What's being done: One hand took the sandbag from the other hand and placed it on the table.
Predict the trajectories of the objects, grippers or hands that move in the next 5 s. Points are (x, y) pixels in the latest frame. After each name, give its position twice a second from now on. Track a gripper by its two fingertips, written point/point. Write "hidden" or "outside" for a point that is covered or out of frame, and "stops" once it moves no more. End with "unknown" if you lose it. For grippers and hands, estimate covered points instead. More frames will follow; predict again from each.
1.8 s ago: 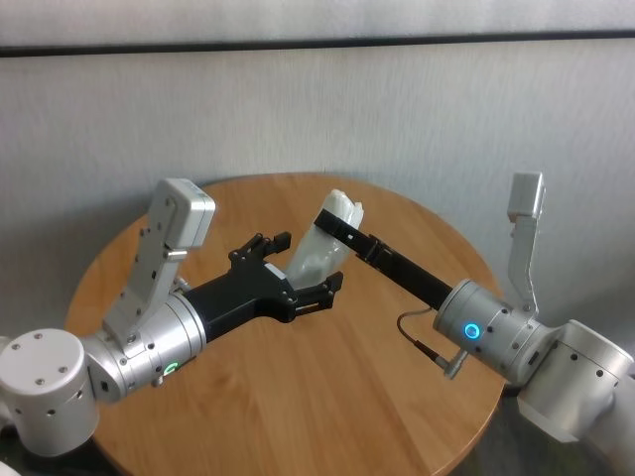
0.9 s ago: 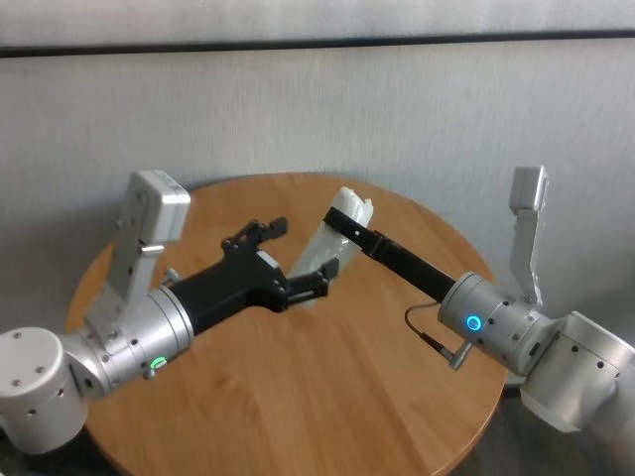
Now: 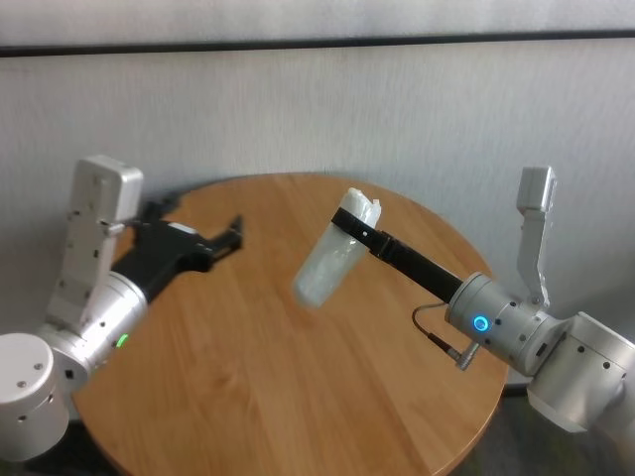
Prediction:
white sandbag: (336, 248) (335, 250) (338, 254) (352, 261) (371, 266) (397, 268) (422, 271) (442, 276) (451, 282) (452, 288) (447, 290)
robot's left gripper: (187, 184)/(246, 209) (161, 186)/(223, 207) stops
robot's right gripper: (340, 205)/(356, 215) (338, 207)/(354, 217) (340, 211)/(357, 221) (351, 218)/(370, 227) (369, 225)/(389, 234) (398, 226)/(419, 235) (424, 231)/(446, 241) (435, 238)/(458, 246) (443, 246)/(466, 252) (442, 252)/(466, 256) (436, 254)/(460, 257)

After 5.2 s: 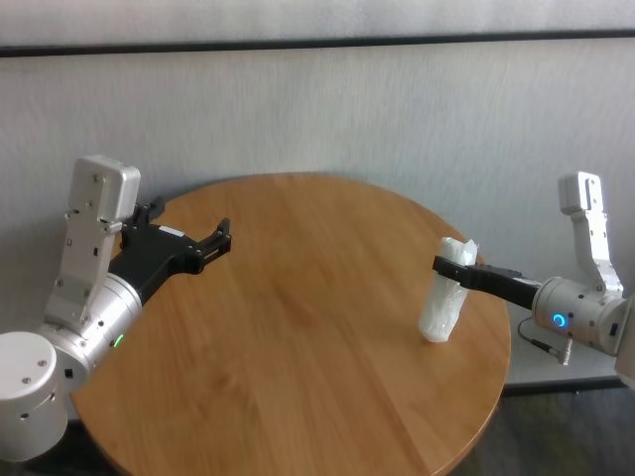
white sandbag: (447, 290) (439, 294) (427, 300) stops
robot's right gripper: (436, 254)/(460, 257) (434, 253)/(463, 257) (431, 252)/(468, 258) (430, 252)/(470, 258) (430, 252)/(470, 258) (427, 252)/(466, 256) (411, 243)/(450, 244) (374, 228)/(414, 223) (333, 223)/(374, 208) (305, 217)/(347, 196) (286, 210)/(328, 189)

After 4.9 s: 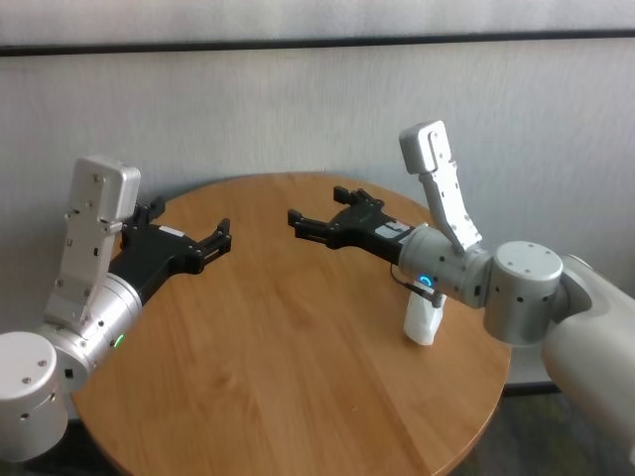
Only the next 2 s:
robot's right gripper: (290, 211)/(331, 190) (276, 211)/(317, 190) (266, 215)/(307, 194) (262, 220)/(303, 197) (263, 220)/(303, 198)

